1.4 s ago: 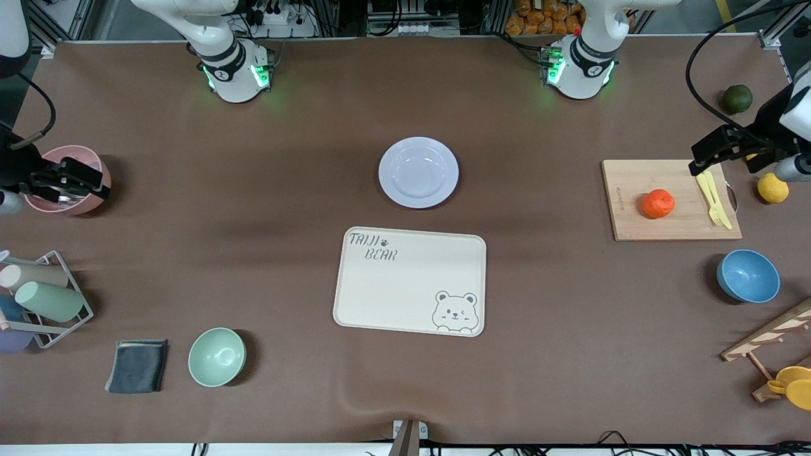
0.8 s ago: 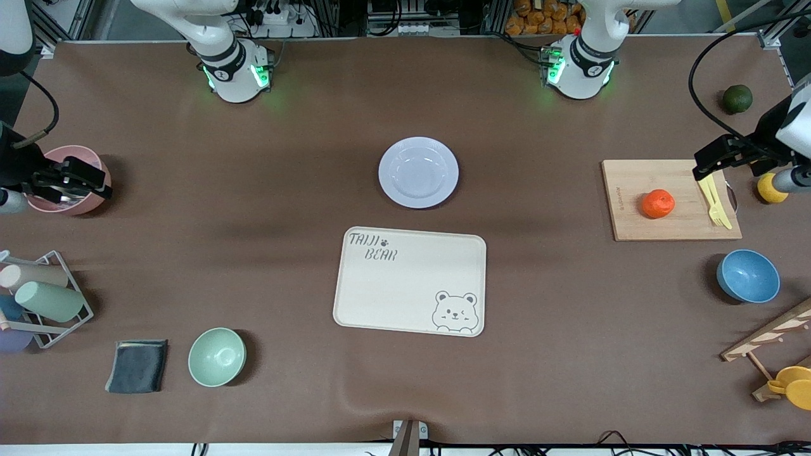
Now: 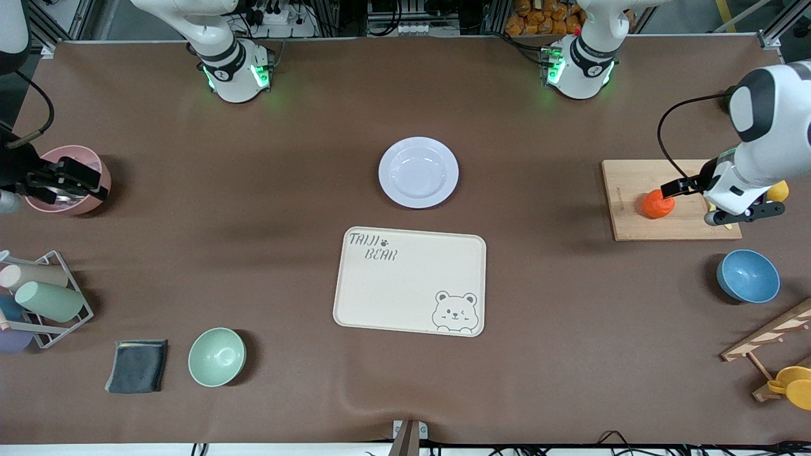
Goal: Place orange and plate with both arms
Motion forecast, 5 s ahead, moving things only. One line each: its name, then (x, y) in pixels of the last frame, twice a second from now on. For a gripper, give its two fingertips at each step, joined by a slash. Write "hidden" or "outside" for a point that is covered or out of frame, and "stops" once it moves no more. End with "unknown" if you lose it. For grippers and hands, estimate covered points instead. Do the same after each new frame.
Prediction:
orange: (658, 204) (658, 204) (658, 204) (658, 204) (657, 206) (636, 214) (543, 197) hidden hidden hidden hidden
robot's left gripper: (666, 195)/(705, 188) (661, 198)/(695, 190) (649, 205)/(681, 198) (645, 206)/(675, 200) (646, 209)/(671, 204) (623, 214)/(651, 213) (526, 195)/(554, 193) (438, 174)/(463, 166) (406, 174)/(429, 164) (408, 178)/(429, 167) (403, 183)/(429, 168)
robot's right gripper: (57, 199)/(104, 196) (61, 201)/(107, 198) (62, 201)/(109, 197) (63, 201)/(110, 197) (69, 201)/(114, 197) (83, 204)/(125, 199) (122, 213)/(156, 208) (173, 217)/(201, 211) (216, 220)/(239, 215) (259, 220)/(276, 215) (284, 219)/(297, 214)

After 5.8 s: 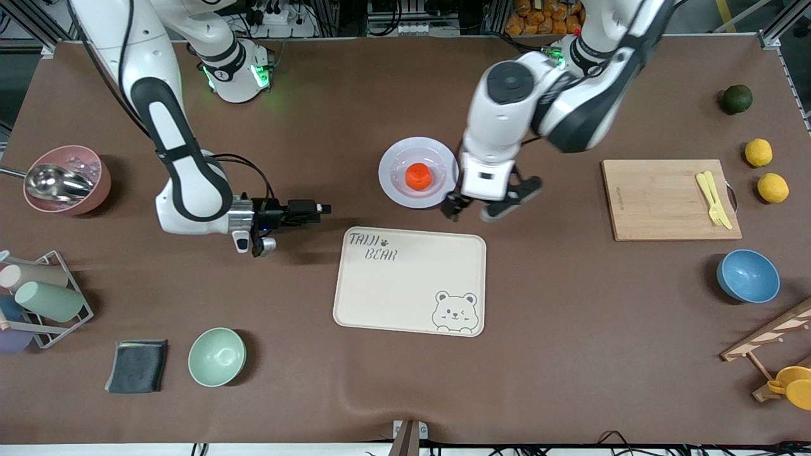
orange: (418, 176) (418, 176) (418, 176) (418, 176) (419, 176) (427, 177) (440, 179) (445, 188) (435, 218) (431, 241) (427, 264)
white round plate: (418, 172) (418, 172) (418, 172) (418, 172) (419, 172) (422, 172) (430, 171) (437, 177) (427, 207) (424, 230) (420, 253)
robot's left gripper: (457, 219)/(488, 199) (557, 239)/(594, 219) (628, 233)/(670, 216) (668, 216)/(715, 203) (713, 192)/(765, 183) (701, 189)/(754, 182) (685, 186)/(738, 181) (688, 186)/(741, 181) (696, 186)/(749, 180) stops
robot's right gripper: (322, 217)/(332, 209) (356, 209)/(367, 203) (371, 200)/(380, 194) (378, 194)/(386, 189) (391, 188)/(399, 184) (395, 187)/(397, 187) (403, 189)/(403, 189) (411, 188)/(412, 188) (390, 228)/(390, 228) (381, 268)/(382, 268) (382, 278)/(382, 278)

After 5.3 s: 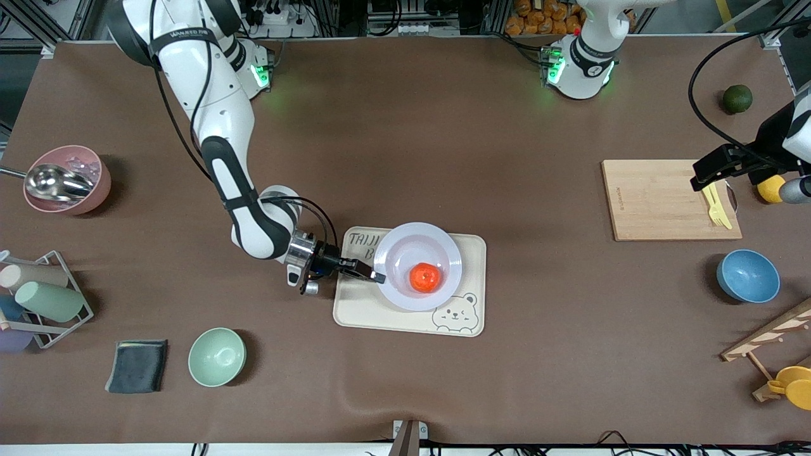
robot's right gripper: (385, 280)/(385, 280) (385, 283)/(386, 283) (385, 283)/(385, 283) (380, 283)/(384, 281) (370, 284)/(373, 283) (360, 287)/(366, 287) (318, 285)/(324, 285) (263, 288)/(274, 285) (195, 297)/(223, 290) (120, 269)/(160, 259) (76, 227)/(123, 222)

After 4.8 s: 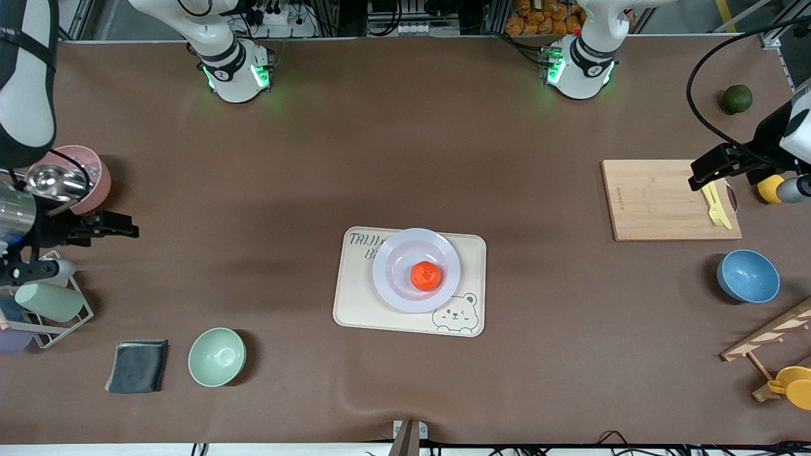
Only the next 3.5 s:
robot's left gripper: (694, 186)/(747, 180) (695, 184)/(748, 178) (696, 179)/(750, 174) (701, 178)/(755, 173) stops
robot's right gripper: (90, 240)/(135, 232) (83, 220)/(129, 216) (85, 207)/(131, 203) (75, 202)/(121, 200) (67, 203)/(114, 202) (54, 204)/(103, 203) (36, 204)/(87, 204) (30, 204)/(81, 204)

